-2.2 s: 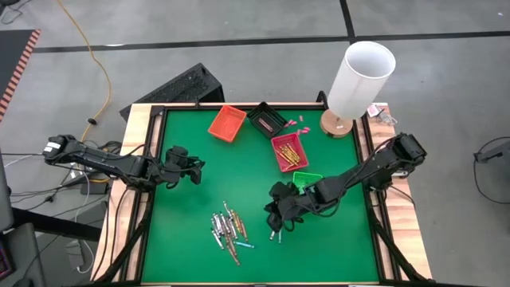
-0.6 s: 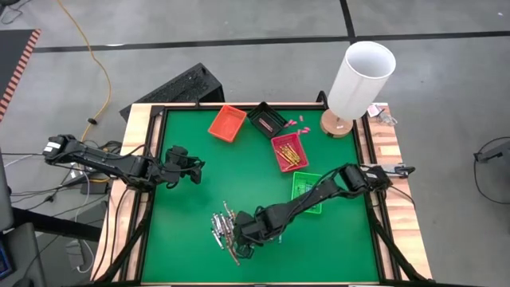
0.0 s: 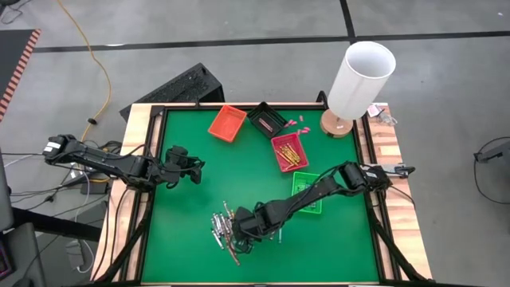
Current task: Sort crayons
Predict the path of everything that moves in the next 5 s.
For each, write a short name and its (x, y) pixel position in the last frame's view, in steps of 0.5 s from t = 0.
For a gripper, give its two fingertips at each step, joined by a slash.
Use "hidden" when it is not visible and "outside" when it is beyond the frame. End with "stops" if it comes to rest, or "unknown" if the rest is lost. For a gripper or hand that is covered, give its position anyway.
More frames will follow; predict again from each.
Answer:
robot's right gripper: (243, 235)/(247, 229) (242, 233)/(246, 227) (246, 228)/(250, 222) (252, 223)/(255, 218) (253, 220)/(254, 219) (251, 215)/(251, 214) (252, 195)/(252, 195) (252, 172)/(252, 172) (258, 143)/(258, 143) (257, 119)/(257, 119) (264, 117)/(264, 117)

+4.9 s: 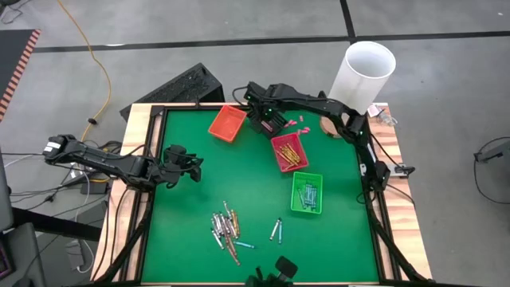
robot's right gripper: (263, 117)/(263, 117) (263, 118)/(263, 117) (268, 121)/(268, 120) (267, 121)/(269, 119) (266, 119)/(267, 117) (249, 138)/(250, 135) (242, 201)/(242, 198) (242, 228)/(242, 225) (248, 230)/(248, 227) (245, 245)/(244, 237) (245, 251)/(245, 244)

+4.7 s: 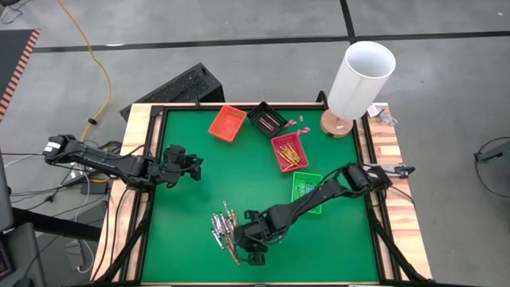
robot's right gripper: (245, 250)/(244, 241) (247, 251)/(247, 245) (250, 244)/(250, 238) (249, 233)/(248, 227) (248, 233)/(246, 227) (246, 234)/(243, 228) (247, 234)/(244, 229) (247, 233)/(245, 229) (249, 230)/(249, 229) (252, 225)/(252, 225) (265, 205)/(265, 205)

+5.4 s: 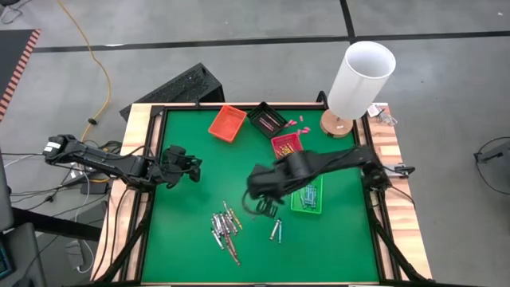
robot's right gripper: (270, 190)/(270, 190) (283, 166)/(283, 165) (313, 172)/(313, 172) (304, 189)/(304, 189) (307, 192)/(307, 192) (305, 192)/(308, 191) (297, 194)/(299, 193) (281, 195)/(283, 192) (275, 198)/(276, 196) (265, 200)/(266, 197) (259, 204)/(263, 195)

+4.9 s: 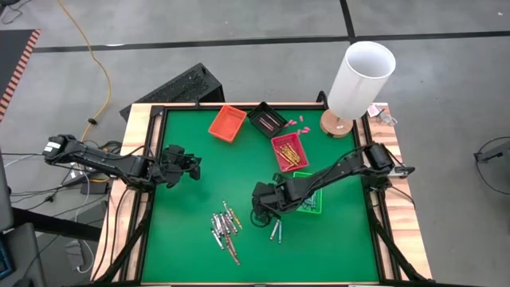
robot's right gripper: (261, 203)/(264, 195) (258, 205)/(263, 196) (262, 205)/(265, 199) (263, 202)/(264, 201) (261, 196)/(261, 196) (258, 168)/(258, 168) (260, 135)/(260, 134) (263, 109)/(263, 109) (266, 114)/(266, 114) stops

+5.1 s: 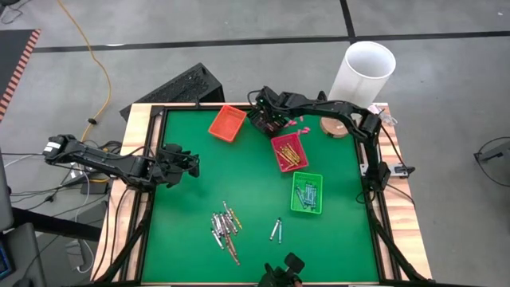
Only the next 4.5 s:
robot's right gripper: (265, 116)/(267, 114) (269, 122)/(269, 122) (268, 125)/(269, 124) (265, 121)/(267, 118) (270, 126)/(271, 122) (274, 161)/(274, 157) (284, 209)/(282, 205) (277, 217)/(274, 214) (274, 226)/(271, 223) (276, 230)/(272, 228)

